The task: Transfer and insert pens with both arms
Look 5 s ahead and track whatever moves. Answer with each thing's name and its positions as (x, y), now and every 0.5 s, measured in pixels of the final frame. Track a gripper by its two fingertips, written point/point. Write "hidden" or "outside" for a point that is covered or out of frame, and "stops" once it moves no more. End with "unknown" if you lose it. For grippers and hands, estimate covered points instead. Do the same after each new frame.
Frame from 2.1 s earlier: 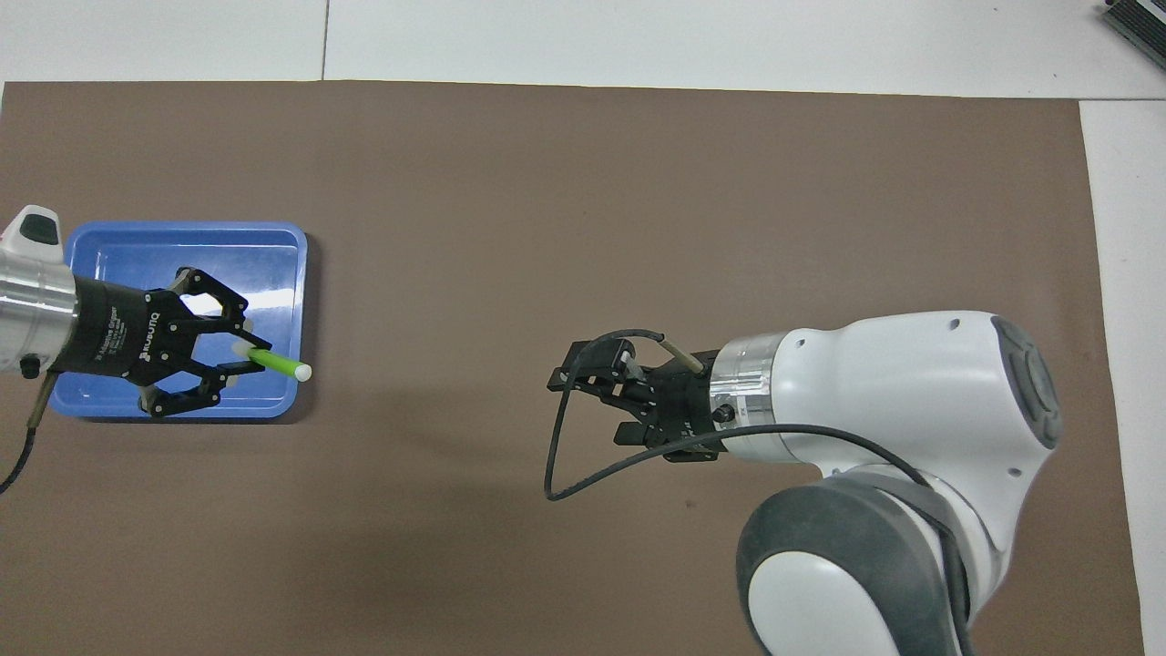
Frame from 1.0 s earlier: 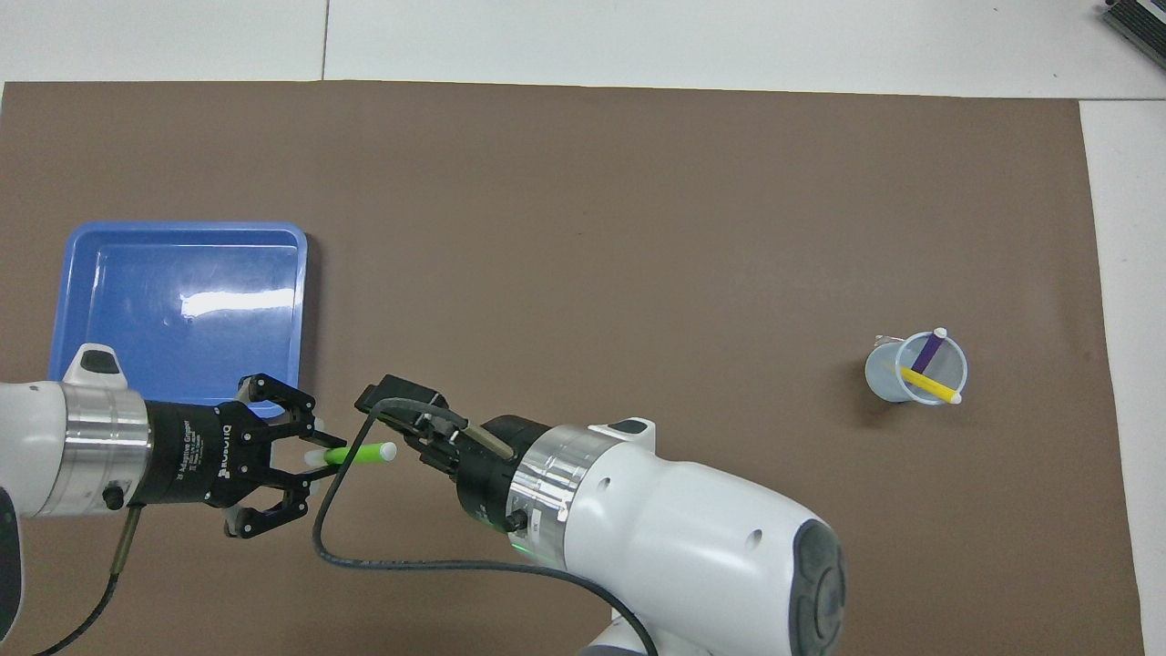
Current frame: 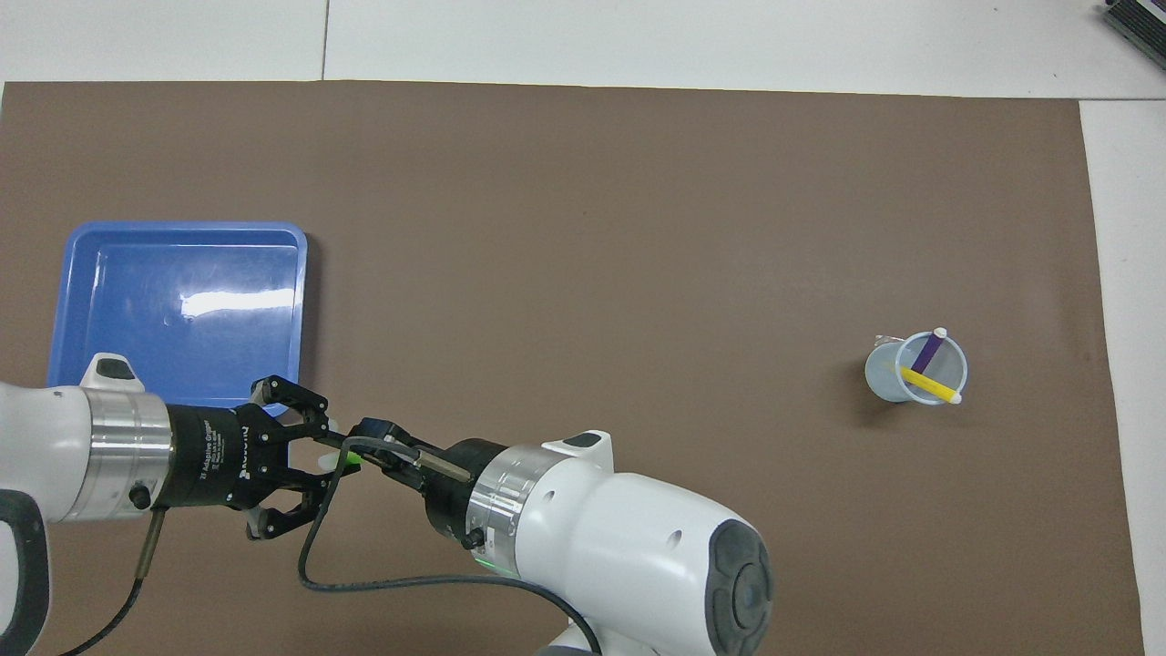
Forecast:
green pen with white ends: (363, 457) (363, 457) (363, 457) (367, 444) (433, 435) (647, 427) (860, 384) (927, 359) (940, 358) (912, 371) (906, 372)
robot's left gripper: (356, 442)/(356, 466) (358, 444)/(358, 467) (357, 443)/(357, 466) (362, 419)/(359, 507) (355, 413)/(346, 509) (283, 421)/(253, 509) (221, 465)/(153, 524) (116, 459)/(30, 496) (72, 415)/outside (78, 402)/outside (55, 364)/outside
robot's right gripper: (396, 466)/(351, 439) (384, 456)/(365, 445) (384, 454)/(369, 445) (397, 441)/(383, 433) (476, 421)/(461, 418) (665, 417)/(652, 423) (881, 369)/(874, 383) (931, 342)/(927, 357) (940, 352)/(936, 366) (946, 348)/(933, 387) (944, 342)/(900, 406)

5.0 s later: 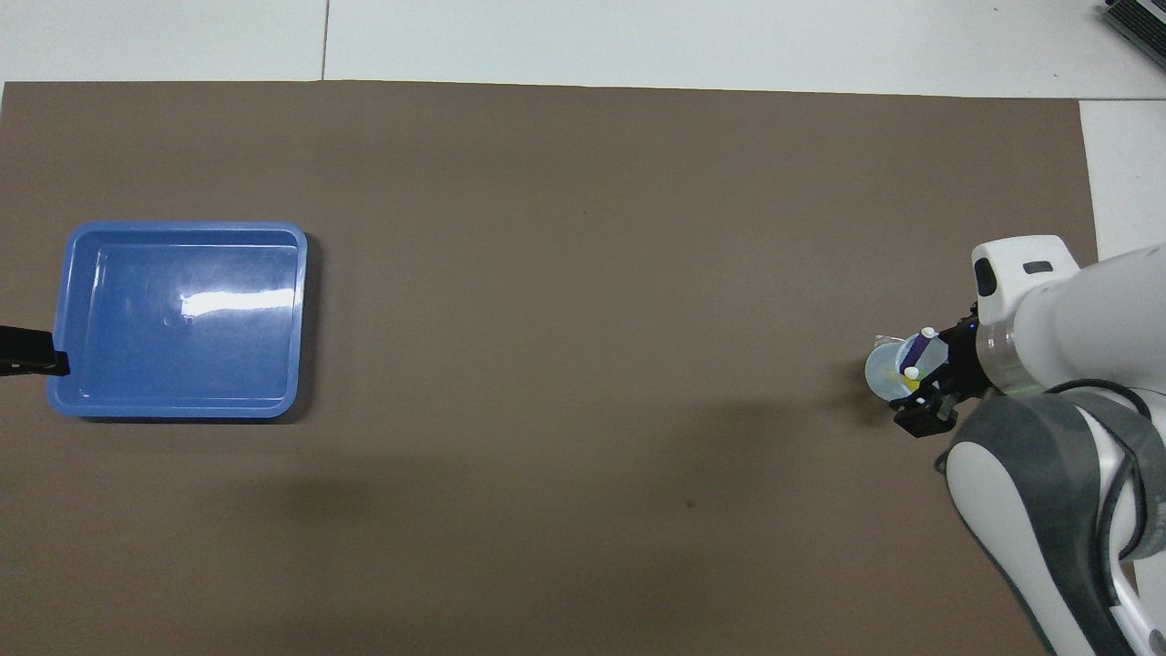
robot's left gripper: (55, 364)/outside (10, 321)/outside (13, 294)/outside (40, 281)/outside (70, 288)/outside (84, 283)/outside (95, 282)/outside stops
robot's right gripper: (944, 342)/(900, 406) (959, 334)/(890, 387) (989, 307)/(918, 351) (984, 309)/(909, 347) (996, 298)/(918, 335) (1009, 297)/(926, 326) stops

